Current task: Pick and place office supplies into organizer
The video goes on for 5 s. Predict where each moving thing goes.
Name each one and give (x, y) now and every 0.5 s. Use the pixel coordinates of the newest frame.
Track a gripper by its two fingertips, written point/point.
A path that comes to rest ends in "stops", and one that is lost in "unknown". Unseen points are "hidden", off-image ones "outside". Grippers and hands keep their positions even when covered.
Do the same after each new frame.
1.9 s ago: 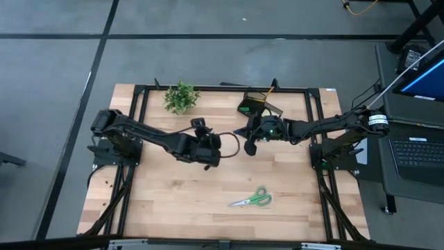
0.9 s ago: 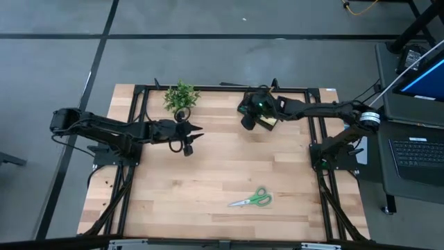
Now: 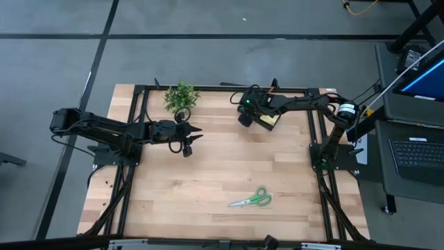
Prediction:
robot's right gripper: (246, 108)/(246, 107) (247, 109)/(248, 108) (245, 108)/(247, 105) (241, 114)/(241, 113) (249, 149)/(249, 149) (260, 181)/(260, 180) (262, 190)/(264, 187) (263, 193)/(266, 187) (263, 195)/(265, 189) (264, 193)/(266, 188) (265, 189)/(266, 188)

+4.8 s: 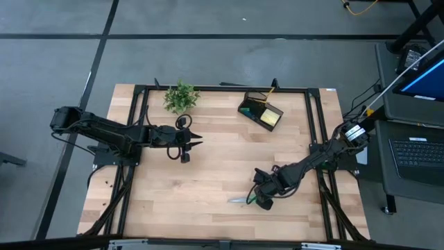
green-handled scissors: (253, 198) (254, 187) (254, 173) (254, 146) (261, 118) (268, 90) (269, 84) (268, 85) stops
robot's right gripper: (266, 191)/(266, 189) (265, 187)/(265, 186) (265, 165)/(265, 164) (264, 135)/(264, 134) (265, 99)/(265, 98) (270, 76)/(270, 75) (271, 70)/(271, 70) (265, 73)/(264, 72) stops

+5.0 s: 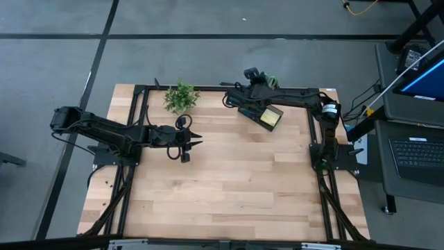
green-handled scissors: (267, 87) (267, 87) (266, 89) (263, 95) (262, 98) hidden hidden hidden hidden (262, 102) (262, 102)
robot's left gripper: (202, 138)/(203, 141) (202, 138)/(203, 141) (202, 138)/(203, 141) (202, 138)/(203, 142) (202, 138)/(203, 142) (202, 138)/(203, 142) (202, 138)/(203, 142) (203, 142)/(203, 146) (200, 154)/(200, 154) (192, 144)/(192, 144) (184, 132)/(184, 132)
robot's right gripper: (264, 75)/(264, 74) (265, 77)/(263, 73) (262, 82)/(261, 78) (259, 87)/(257, 83) (257, 94)/(255, 91) (258, 101)/(256, 97) (251, 93)/(251, 89) (245, 109)/(245, 109) (245, 140)/(245, 140) (246, 143)/(246, 143) (252, 134)/(252, 134)

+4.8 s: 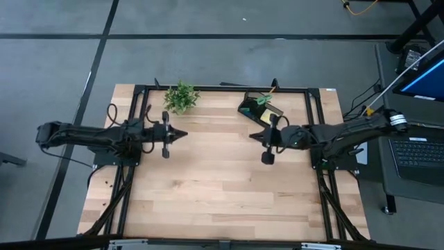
robot's left gripper: (188, 134)/(188, 134) (180, 134)/(180, 134) (180, 136)/(180, 136) stops
robot's right gripper: (249, 138)/(249, 138) (251, 135)/(251, 135) (252, 132)/(252, 132) (252, 132)/(252, 131) (252, 133)/(252, 132) (252, 132)/(252, 132) (253, 131)/(253, 131) (261, 129)/(261, 128) (269, 133)/(269, 133) (270, 139)/(270, 139) (270, 138)/(270, 138)

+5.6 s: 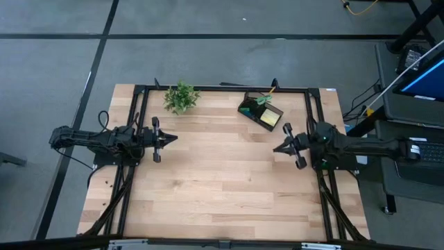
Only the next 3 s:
robot's right gripper: (274, 150)/(273, 150) (284, 152)/(283, 151) stops

